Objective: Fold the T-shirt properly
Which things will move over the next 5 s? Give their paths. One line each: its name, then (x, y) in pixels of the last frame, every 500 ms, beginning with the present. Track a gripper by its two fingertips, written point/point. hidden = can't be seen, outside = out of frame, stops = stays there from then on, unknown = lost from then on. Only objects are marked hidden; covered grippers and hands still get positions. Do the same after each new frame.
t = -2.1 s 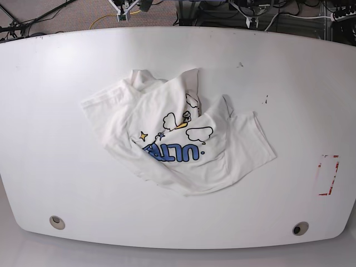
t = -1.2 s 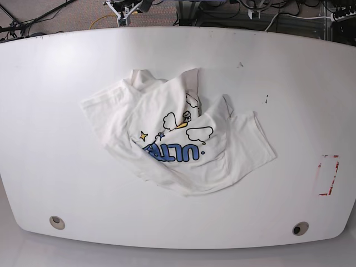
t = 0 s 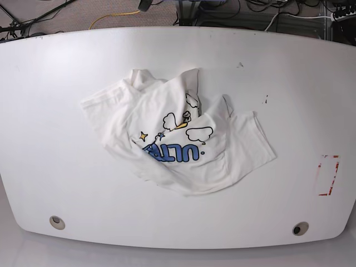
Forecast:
white printed T-shirt: (178, 135) (178, 135) (178, 135) (178, 135) (178, 135) (180, 135) (186, 133) (182, 134) (172, 135) (170, 135) (170, 142)
robot's left gripper: (280, 3)/outside (285, 29)/(260, 25) (285, 34)/(257, 29) (284, 31)/(256, 27) (280, 34)/(251, 29) (281, 37)/(252, 32) (276, 38)/(248, 32) (244, 62)/(216, 53) (224, 79)/(198, 68) (193, 87)/(170, 72) (177, 88)/(176, 87)
robot's right gripper: outside (107, 37)/(96, 37) (116, 103)/(104, 105) (112, 157)/(95, 159) (115, 160)/(101, 160) (138, 161)/(124, 161) (139, 161)/(133, 161) (134, 157)/(132, 157) (125, 170)/(123, 171) (125, 171)/(123, 171) (121, 176)/(119, 177)

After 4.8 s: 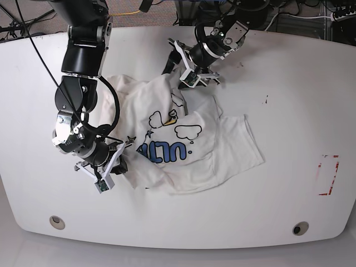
white printed T-shirt: (169, 136) (171, 151) (170, 162) (175, 215) (120, 219) (96, 205) (172, 208) (207, 197) (184, 166) (168, 147) (167, 147)
robot's left gripper: (180, 88)/(168, 79) (200, 98)/(198, 97) (249, 128)/(248, 127) (300, 198)/(299, 198) (340, 263)/(339, 263) (301, 220)/(301, 220) (309, 193)/(308, 192) (306, 177)/(305, 176) (296, 158)/(295, 158) (291, 145)/(290, 145) (288, 134)/(287, 134)
robot's right gripper: (124, 172)/(122, 172) (108, 190)/(106, 191) (103, 222)/(101, 223) outside outside outside outside (176, 255)/(174, 258) (143, 179)/(137, 184) (101, 149)/(79, 153) (109, 130)/(89, 132)

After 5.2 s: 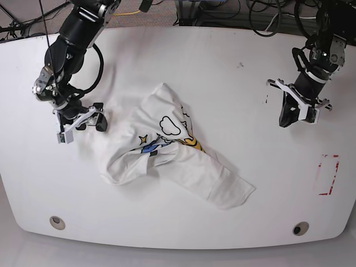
white printed T-shirt: (166, 147) (166, 147) (165, 147) (155, 140) (151, 139) (151, 139) (150, 143) (144, 155) (137, 169) (130, 189) (140, 202)
robot's left gripper: (286, 131)/(285, 131) (282, 126)/(282, 126) (283, 125)/(282, 125) (269, 117)/(268, 116) (251, 115)/(231, 106) (202, 106)/(182, 91) (175, 110)/(157, 94) (214, 127)/(194, 114) (232, 115)/(211, 105) (236, 110)/(215, 101) (243, 111)/(221, 102)
robot's right gripper: (104, 132)/(86, 131) (97, 150)/(84, 144) (91, 140)/(90, 140) (75, 107)/(74, 107) (75, 106)/(74, 106) (74, 111)/(73, 111) (65, 125)/(64, 125) (63, 169)/(62, 170) (61, 240)/(60, 240) outside outside

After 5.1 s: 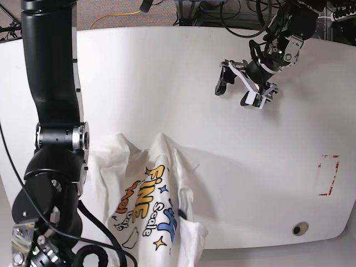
white printed T-shirt: (142, 205) (149, 205) (144, 204) (141, 203) (138, 202) (136, 201) (175, 200) (210, 205) (196, 176) (196, 145) (199, 123)
robot's left gripper: (243, 111)/(221, 102) (239, 117)/(216, 107) (210, 138)/(189, 129) (199, 158)/(177, 152) (183, 168)/(163, 162) (177, 169)/(177, 169) (249, 196)/(249, 195) (310, 218)/(310, 217) (302, 183)/(302, 183) (286, 136)/(285, 136) (282, 109)/(282, 109)
robot's right gripper: outside outside outside outside outside outside outside outside (57, 225)/(56, 225) (56, 150)/(55, 150) (61, 102)/(60, 102)

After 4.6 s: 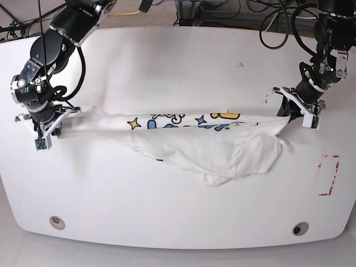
white printed T-shirt: (197, 139) (200, 120) (202, 108) (204, 103) (205, 102) (205, 102) (193, 110) (186, 149) (186, 196) (195, 222) (175, 194)
robot's left gripper: (284, 130)/(284, 130) (283, 105)/(282, 105) (284, 93)/(283, 93) (287, 95)/(287, 95) (288, 96)/(288, 96) (288, 95)/(287, 95) (281, 112)/(281, 112) (284, 167)/(284, 167) (288, 229)/(287, 229) outside (271, 231)/(271, 230)
robot's right gripper: (57, 138)/(56, 138) (62, 97)/(61, 97) (83, 78)/(63, 79) (106, 101)/(84, 104) (135, 123)/(117, 126) (160, 122)/(145, 126) (137, 128)/(135, 128) (102, 184)/(100, 185) (93, 244)/(92, 245) outside (60, 241)/(59, 241)

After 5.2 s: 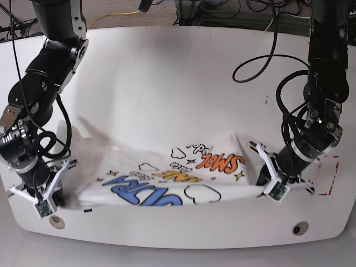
white printed T-shirt: (159, 174) (182, 136) (198, 118) (202, 109) (200, 104) (197, 102) (196, 101) (196, 101) (195, 101) (196, 99) (196, 97)
robot's left gripper: (258, 200)/(257, 200) (238, 122)/(237, 122) (241, 74)/(240, 74) (237, 55)/(237, 55) (249, 65)/(232, 53) (302, 95)/(283, 88) (318, 97)/(301, 94) (312, 97)/(296, 94) (293, 95)/(290, 94) (298, 94)/(297, 94) (298, 94)/(297, 94)
robot's right gripper: (60, 204)/(59, 205) (63, 140)/(62, 140) (63, 115)/(61, 116) (62, 109)/(61, 109) (62, 107)/(61, 107) (55, 95)/(54, 95) (60, 92)/(59, 92) (60, 92)/(59, 92) (59, 90)/(58, 90) (72, 80)/(57, 81) (67, 67)/(52, 66)

